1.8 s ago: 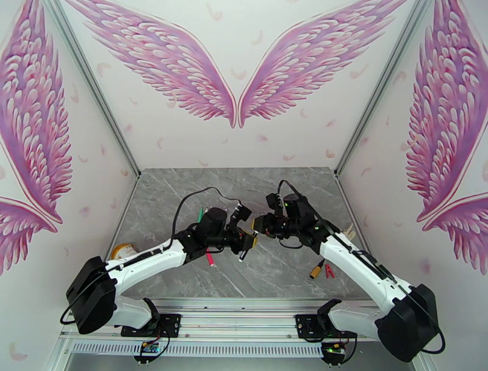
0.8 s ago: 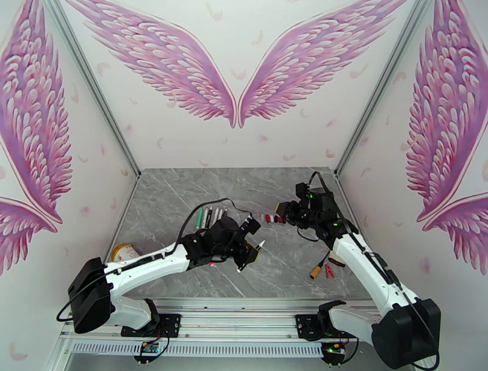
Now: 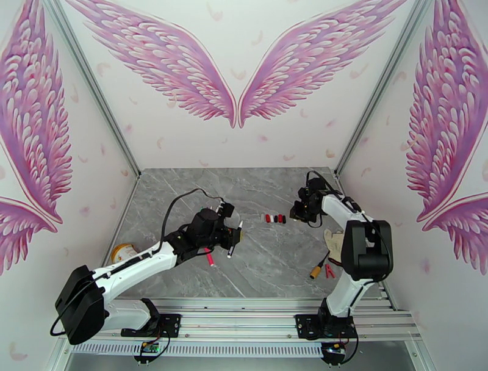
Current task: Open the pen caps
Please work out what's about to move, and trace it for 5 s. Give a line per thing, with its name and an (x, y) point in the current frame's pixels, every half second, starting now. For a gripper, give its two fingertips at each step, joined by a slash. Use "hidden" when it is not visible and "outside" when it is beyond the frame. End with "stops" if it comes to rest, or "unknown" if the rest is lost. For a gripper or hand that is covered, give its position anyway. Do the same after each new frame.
black and white marker: (235, 240) (234, 242) (235, 239) (236, 235) (235, 225) (232, 222) (228, 219) (226, 218) (225, 218) hidden (225, 218)
left gripper: (236, 235)/(241, 237) (235, 237)/(239, 239) (235, 235)/(239, 237) (235, 232)/(239, 233) (233, 223)/(239, 225) (230, 221)/(235, 222) (227, 218)/(232, 219) (224, 217)/(232, 219) (218, 221)/(228, 223) (207, 235)/(219, 236) (202, 244)/(213, 244)
right gripper: (291, 218)/(294, 215) (287, 218)/(291, 217) (286, 218)/(293, 219) (284, 218)/(293, 221) (278, 220)/(288, 221) (270, 224)/(280, 222) (263, 228)/(271, 223) (257, 233)/(266, 228) (251, 238)/(261, 234) (247, 243)/(258, 238) (245, 245)/(257, 241)

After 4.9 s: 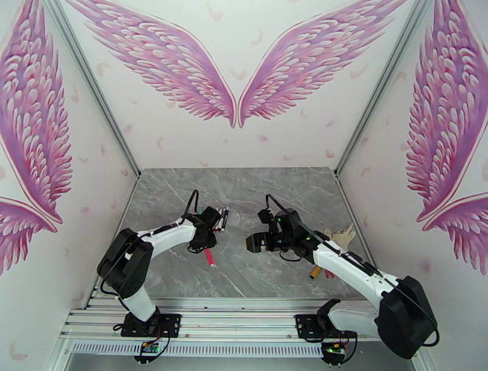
pink highlighter: (208, 253) (208, 252) (208, 252) (210, 251) (230, 245) (240, 245) (242, 247) (243, 246) stops
translucent pink pen cap: hidden hidden hidden hidden (233, 231) (244, 233) (247, 234) stops
left gripper: (201, 244)/(213, 244) (203, 245)/(213, 245) (204, 247)/(212, 247) (207, 248)/(212, 249) (228, 241)/(231, 244) (240, 240)/(242, 244) (243, 240)/(246, 244) stops
right gripper: (246, 245)/(257, 240) (245, 243)/(257, 241) (244, 242)/(258, 243) (244, 239)/(258, 243) (240, 223)/(255, 231) (241, 224)/(254, 232) (242, 227)/(252, 233) (244, 228)/(249, 231) stops

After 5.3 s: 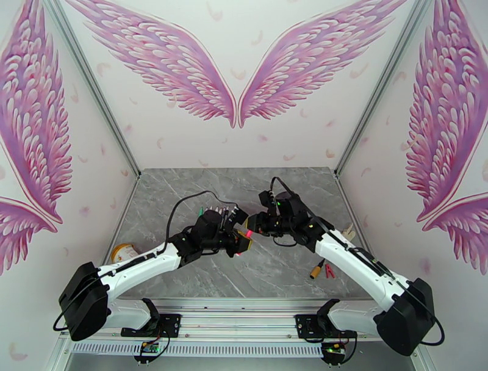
pink highlighter: (245, 240) (250, 241) (254, 240) (256, 240) (258, 240) (254, 251) (247, 244) (238, 233) stops
translucent pink pen cap: (252, 229) (258, 229) (263, 227) (265, 227) hidden hidden hidden hidden hidden hidden (292, 218)
left gripper: (248, 239)/(251, 244) (252, 239)/(255, 244) (256, 237)/(260, 241) (259, 237)/(262, 241) (260, 237)/(264, 241) (255, 248)/(258, 253) (248, 243)/(252, 246) (239, 234)/(243, 236) stops
right gripper: (247, 224)/(251, 227) (254, 224)/(258, 227) (259, 222)/(263, 225) (262, 222)/(265, 225) (264, 222)/(268, 225) (272, 208)/(276, 211) (281, 205)/(285, 208) (290, 212)/(294, 214) (291, 216)/(295, 217) stops

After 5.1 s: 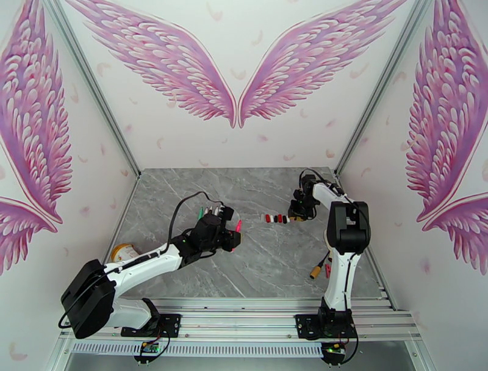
pink highlighter: (236, 235) (236, 227) (239, 219) hidden (228, 219) stops
left gripper: (236, 236)/(240, 238) (235, 227)/(240, 229) (238, 221)/(243, 222) (233, 220)/(238, 221) (228, 219)/(236, 221) (226, 218)/(236, 220) (217, 210)/(232, 212) (182, 211)/(206, 213) (156, 218)/(185, 219) (151, 219)/(180, 219) (148, 218)/(177, 218)
right gripper: (289, 217)/(298, 219) (287, 216)/(298, 218) (278, 223)/(293, 231) (277, 225)/(294, 234) (276, 224)/(293, 234) (275, 225)/(292, 235) (276, 224)/(293, 232) (282, 220)/(300, 227) (288, 220)/(308, 225) (292, 222)/(314, 226) (295, 223)/(320, 225)

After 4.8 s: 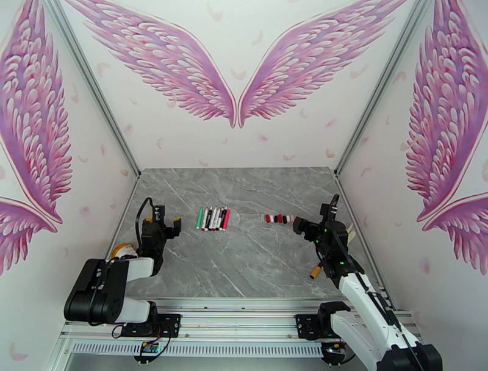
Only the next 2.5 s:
right gripper: (294, 224)/(319, 226) (295, 223)/(322, 223) (293, 219)/(321, 219) (290, 217)/(320, 216) stops

